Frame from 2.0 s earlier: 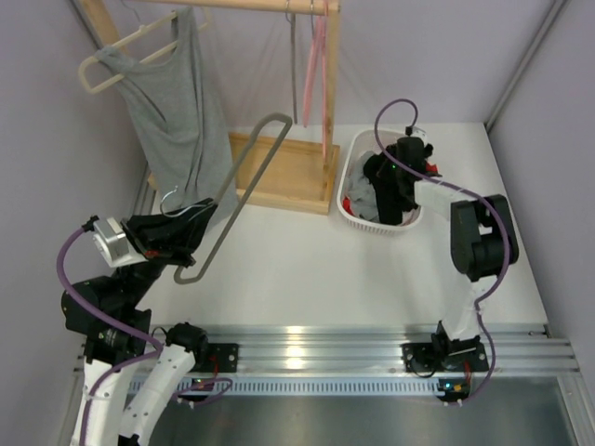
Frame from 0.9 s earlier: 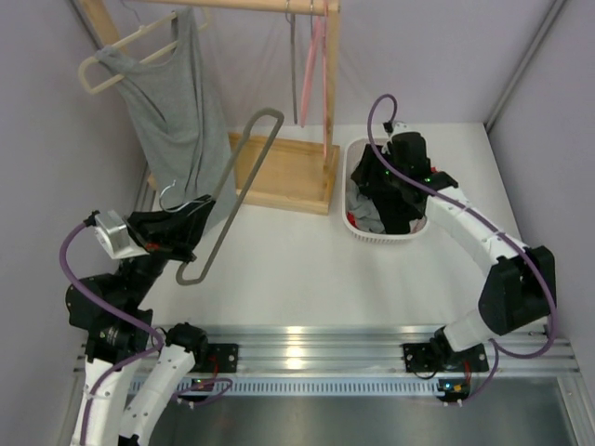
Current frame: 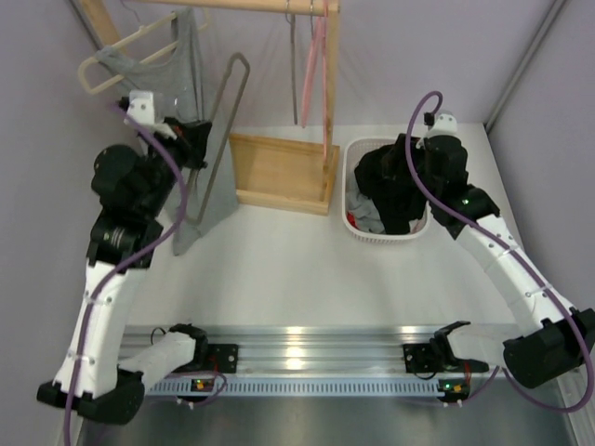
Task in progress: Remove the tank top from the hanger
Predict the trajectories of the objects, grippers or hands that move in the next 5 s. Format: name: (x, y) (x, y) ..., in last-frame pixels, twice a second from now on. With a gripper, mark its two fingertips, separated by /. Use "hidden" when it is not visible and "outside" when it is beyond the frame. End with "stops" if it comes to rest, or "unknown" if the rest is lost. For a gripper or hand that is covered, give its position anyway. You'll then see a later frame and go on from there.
grey hanger: (215, 138) (239, 88) (255, 55) (259, 52) (262, 48) (265, 53) (269, 59) (266, 107) (248, 170) (257, 196) (258, 204)
robot's left gripper: (208, 122)/(208, 122) (233, 53)/(234, 53) (260, 27)/(260, 27) (284, 36)/(285, 36) (260, 13)/(260, 13) (266, 8)/(266, 8) (267, 28)/(267, 28) (268, 85)/(268, 85) (236, 160)/(236, 160) (251, 185)/(251, 185) (247, 190)/(247, 190)
robot's right gripper: (385, 159)/(404, 161) (383, 160)/(403, 162) (381, 161)/(400, 163) (379, 162)/(397, 164) (377, 163)/(395, 164) (378, 162)/(395, 164) (378, 165)/(396, 167) (368, 186)/(383, 185) (336, 205)/(336, 205) (281, 230)/(281, 230) (237, 215)/(237, 215)

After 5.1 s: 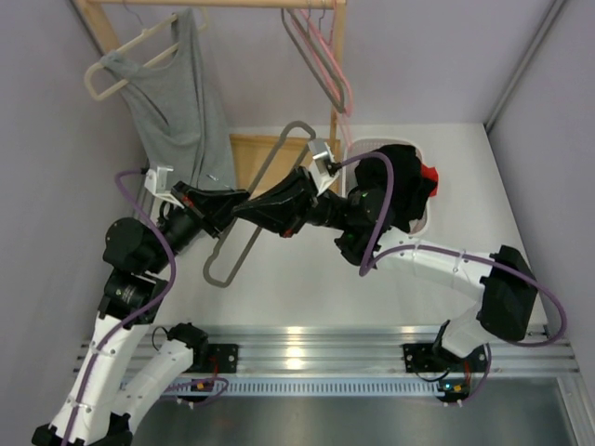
grey hanger: (258, 204) (258, 212) (258, 216) (256, 228) (253, 233) (251, 233) (249, 220) (247, 189) (240, 139) (265, 73) (272, 63)
robot's left gripper: (248, 191)/(248, 191) (249, 199)/(249, 199) (250, 204)/(250, 205) (250, 212)/(250, 212) (248, 217)/(248, 217) (246, 220)/(246, 220) (249, 203)/(249, 203) (239, 174)/(239, 174) (236, 118)/(236, 118) (264, 45)/(264, 45) (274, 32)/(274, 32)
robot's right gripper: (233, 212)/(233, 212) (201, 213)/(201, 213) (204, 187)/(204, 187) (206, 175)/(206, 175) (210, 176)/(210, 176) (229, 160)/(229, 160) (274, 148)/(274, 148) (351, 152)/(380, 130) (372, 175)/(408, 157) (389, 182)/(424, 164) (400, 184)/(435, 167)

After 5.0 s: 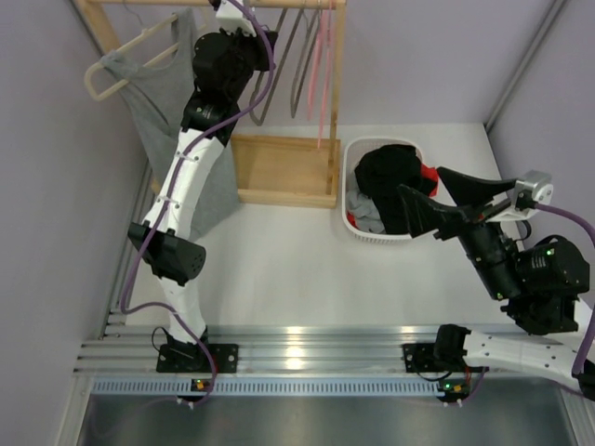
grey hanger: (272, 63) (270, 55) (275, 53) (269, 58) (270, 56) (264, 54) (265, 55) (268, 56) (267, 55) stops
robot's left gripper: (274, 30)/(274, 30) (271, 14)/(271, 14) (280, 16)/(280, 16) (245, 28)/(281, 30) (157, 39)/(196, 33) (178, 102)/(213, 99) (164, 121)/(201, 124) (147, 138)/(174, 117) (145, 127)/(178, 109) (156, 62)/(196, 55) (109, 29)/(146, 20)
robot's right gripper: (399, 185)/(435, 168) (395, 187)/(432, 170) (403, 188)/(439, 170) (386, 188)/(423, 170) (372, 186)/(409, 167) (351, 187)/(389, 167) (335, 190)/(373, 168) (338, 187)/(375, 165) (346, 185)/(383, 162) (345, 185)/(382, 162) (350, 184)/(387, 160)

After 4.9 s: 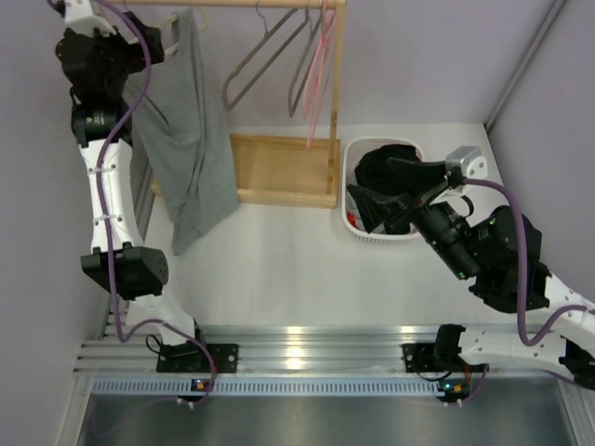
grey tank top: (181, 133) (182, 133) (184, 134) (188, 137) (188, 134) (190, 143) (195, 160) (207, 187) (227, 231) (249, 246) (254, 252)
cream hanger: (146, 52) (148, 51) (151, 50) (162, 50) (159, 47) (161, 65) (167, 98) (183, 163) (200, 197) (222, 214) (227, 212)
robot's left gripper: (120, 34)/(158, 26) (115, 5)/(152, 5) (128, 17)/(149, 17) (140, 16)/(162, 19) (128, 13)/(151, 11) (121, 24)/(143, 17) (129, 77)/(150, 68) (146, 144)/(166, 136) (166, 180)/(181, 171) (194, 187)/(206, 187) (203, 184)/(214, 183)
robot's right gripper: (350, 184)/(387, 160) (350, 182)/(388, 158) (336, 179)/(375, 154) (335, 179)/(375, 154) (336, 179)/(374, 155) (341, 180)/(379, 155) (338, 186)/(372, 160) (316, 201)/(347, 170) (298, 216)/(323, 186) (296, 217)/(313, 187) (279, 219)/(285, 188)

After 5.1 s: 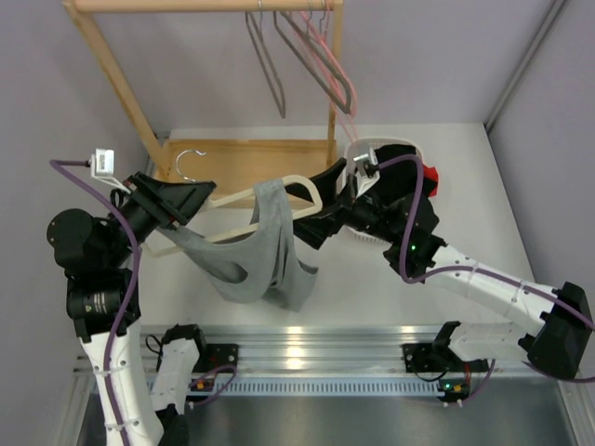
grey tank top: (255, 253) (254, 252) (254, 251) (260, 253) (279, 252) (288, 245) (297, 242) (287, 251) (278, 259) stops
cream hanger: (228, 212) (228, 207) (228, 207) (231, 212) (236, 222) (238, 221) (240, 213) (241, 217) stops
robot's left gripper: (204, 184)/(214, 182) (203, 179)/(213, 177) (203, 177)/(214, 175) (208, 187)/(219, 184) (212, 196)/(224, 196) (211, 194)/(224, 195) (212, 185)/(226, 188) (227, 181)/(240, 191) (228, 180)/(241, 190) (229, 181)/(242, 191) (234, 187)/(246, 197)
robot's right gripper: (278, 219)/(284, 189) (282, 227)/(288, 195) (287, 235)/(293, 201) (280, 217)/(280, 217) (328, 205)/(328, 205) (364, 198)/(364, 198) (384, 208)/(384, 208) (418, 201)/(418, 201) (347, 231)/(358, 209) (331, 242)/(333, 214) (331, 220)/(331, 220)

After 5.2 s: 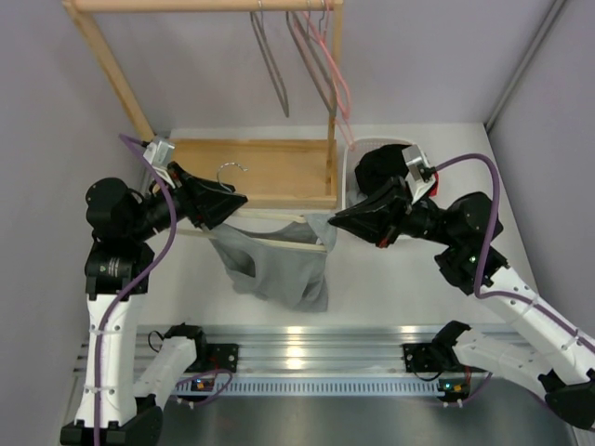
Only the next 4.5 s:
grey tank top: (280, 262) (280, 258) (269, 256) (238, 266) (242, 276) (238, 270) (234, 265) (234, 262) (234, 278) (236, 286)
cream hanger: (243, 223) (243, 214) (239, 189) (230, 167) (190, 181) (177, 168) (178, 150) (186, 131) (213, 183) (235, 219)
robot's left gripper: (235, 189)/(247, 198) (236, 192)/(247, 203) (225, 157)/(236, 164) (215, 139)/(212, 139) (190, 150)/(167, 156) (192, 144)/(163, 146) (192, 136)/(163, 135) (204, 124)/(177, 118) (184, 160)/(175, 165) (225, 194)/(228, 196)
robot's right gripper: (330, 218)/(330, 218) (360, 195)/(360, 195) (341, 232)/(341, 232) (278, 253)/(288, 226) (227, 257)/(234, 226) (210, 240)/(210, 240) (210, 240)/(210, 240) (222, 253)/(222, 253) (259, 265)/(276, 238) (286, 227)/(300, 191)

